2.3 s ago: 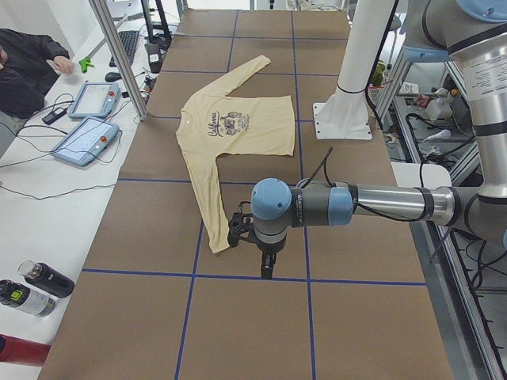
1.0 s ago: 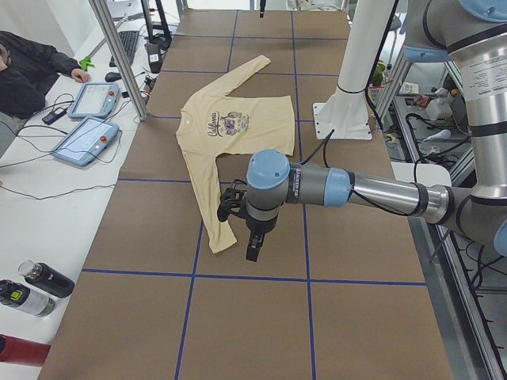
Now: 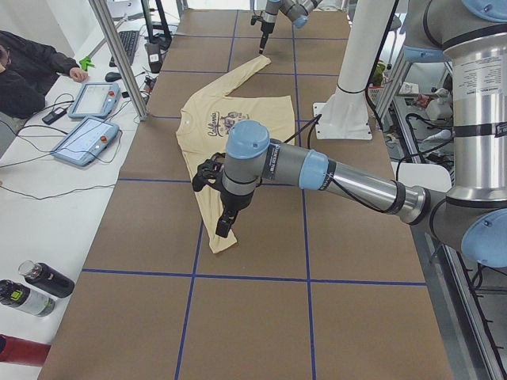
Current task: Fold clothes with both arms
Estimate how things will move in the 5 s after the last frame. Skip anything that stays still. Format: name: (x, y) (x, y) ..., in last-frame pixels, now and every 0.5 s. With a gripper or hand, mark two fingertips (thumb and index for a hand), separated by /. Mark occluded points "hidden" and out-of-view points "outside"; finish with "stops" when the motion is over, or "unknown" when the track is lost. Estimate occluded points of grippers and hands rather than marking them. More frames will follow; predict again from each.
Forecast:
robot's left gripper: (223, 235)/(236, 210) (224, 235)/(237, 210) (224, 235)/(237, 210) (224, 235)/(238, 211) (224, 236)/(238, 211) (224, 236)/(238, 212) (225, 237)/(238, 213) (225, 239)/(238, 214) (225, 239)/(237, 214) (216, 229)/(230, 205) (204, 212)/(222, 191)
robot's right gripper: (261, 53)/(263, 48) (262, 57)/(263, 54) (261, 59)/(262, 56) (261, 58)/(261, 58) (258, 58)/(258, 58) (240, 67)/(240, 67) (218, 73)/(218, 73) (200, 90)/(200, 90) (194, 106)/(196, 105) (186, 106)/(199, 101) (195, 103)/(207, 95)

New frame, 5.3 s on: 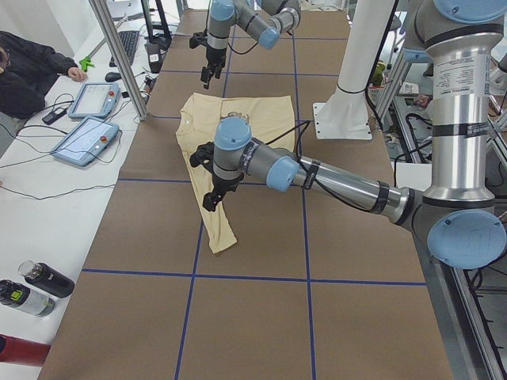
robot's left gripper: (212, 209)/(231, 191) (214, 225)/(231, 209) (217, 244)/(233, 228) (225, 245)/(240, 230) (227, 247)/(239, 234) (227, 248)/(238, 237) (228, 247)/(237, 238) (230, 246)/(237, 239) (231, 245)/(238, 238) (233, 231)/(233, 231) (223, 189)/(223, 189)
robot's right gripper: (207, 89)/(217, 80) (228, 60)/(233, 51) (241, 43)/(242, 34) (246, 38)/(246, 30) stops

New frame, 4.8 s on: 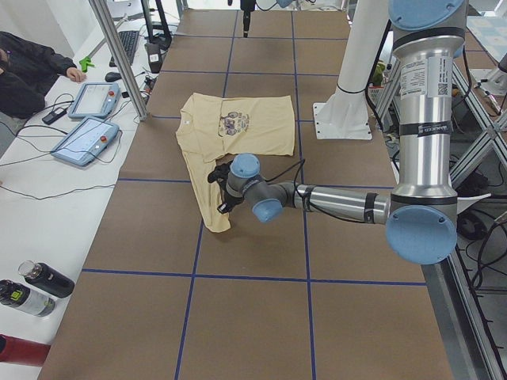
yellow long-sleeve shirt: (224, 139) (226, 134) (228, 129) (230, 128) (231, 127) stops
robot's left gripper: (229, 211)/(229, 211) (216, 151)/(216, 151) (223, 98)/(223, 98) (229, 80)/(229, 80) (231, 85)/(232, 82) (236, 93)/(240, 80) (253, 113)/(258, 99) (269, 136)/(275, 121) (286, 152)/(289, 137) (290, 156)/(291, 144) (290, 156)/(291, 146)
robot's right gripper: (246, 38)/(246, 30) (246, 38)/(246, 30) (246, 38)/(246, 30) (245, 38)/(246, 30) (245, 38)/(246, 30) (248, 48)/(250, 41) (266, 71)/(270, 64) (284, 85)/(287, 76) (288, 88)/(290, 81) stops

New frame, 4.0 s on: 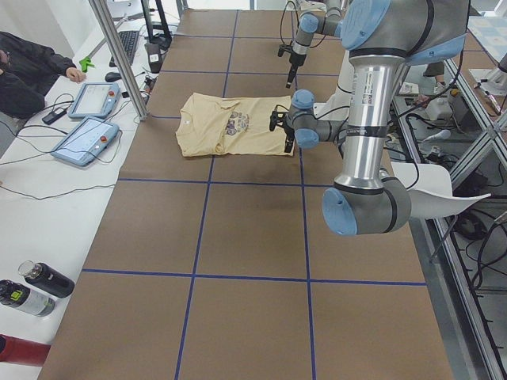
robot's left gripper: (285, 151)/(288, 136) (290, 156)/(291, 143) (290, 156)/(291, 146) (290, 155)/(291, 147) stops
robot's right gripper: (288, 88)/(290, 80) (288, 89)/(290, 81) (288, 89)/(290, 82) (288, 89)/(291, 82) (288, 89)/(291, 82) (288, 89)/(291, 82) (289, 90)/(291, 83) (288, 94)/(291, 87) (290, 97)/(291, 94) stops

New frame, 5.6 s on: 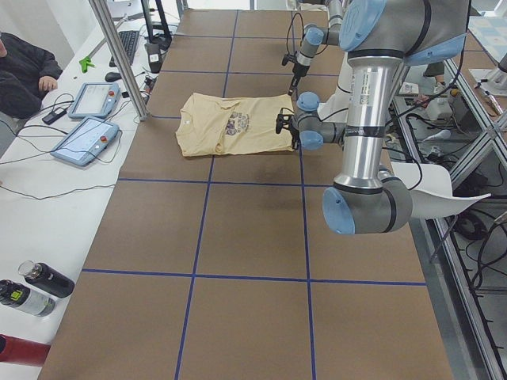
yellow long-sleeve shirt: (234, 124) (243, 125) (253, 125) (258, 125) (253, 127) stops
person's hand: (52, 82)/(48, 90) (50, 85)/(46, 93) (48, 88)/(43, 97) stops
robot's left gripper: (293, 146)/(293, 146) (312, 118)/(312, 118) (321, 98)/(322, 98) (281, 115)/(281, 115) (254, 120)/(254, 120) (238, 137)/(238, 137) (231, 149)/(231, 149) (237, 150)/(240, 140) (264, 152)/(268, 136) (279, 152)/(281, 137) (284, 154)/(286, 141)
robot's right gripper: (290, 95)/(290, 95) (296, 71)/(296, 71) (301, 53)/(301, 53) (276, 71)/(276, 71) (250, 72)/(250, 72) (238, 82)/(238, 82) (233, 90)/(233, 90) (230, 88)/(235, 84) (232, 84)/(238, 78) stops

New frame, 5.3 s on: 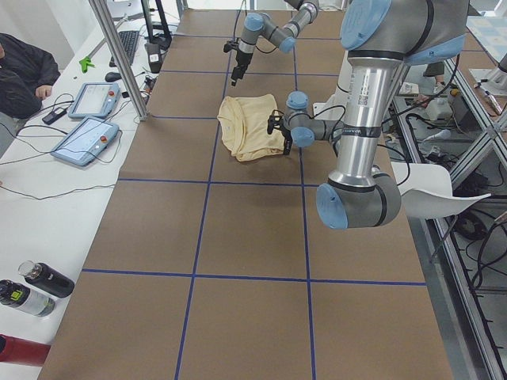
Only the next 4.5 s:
yellow long-sleeve shirt: (251, 127) (251, 127) (244, 131) (232, 136) (221, 142) (217, 146) (212, 150) stops
robot's left gripper: (285, 154)/(286, 144) (285, 150)/(285, 149) (274, 155)/(274, 155) (232, 168)/(232, 168) (176, 163)/(176, 162) (173, 157)/(179, 152) (186, 152)/(198, 140) (192, 152)/(203, 139) stops
robot's right gripper: (234, 86)/(241, 80) (234, 86)/(241, 80) (235, 87)/(241, 80) (235, 87)/(241, 81) (235, 87)/(241, 81) (235, 91)/(241, 85) (229, 106)/(237, 100) (228, 118)/(232, 115) (229, 123)/(233, 120) (231, 124)/(235, 121)

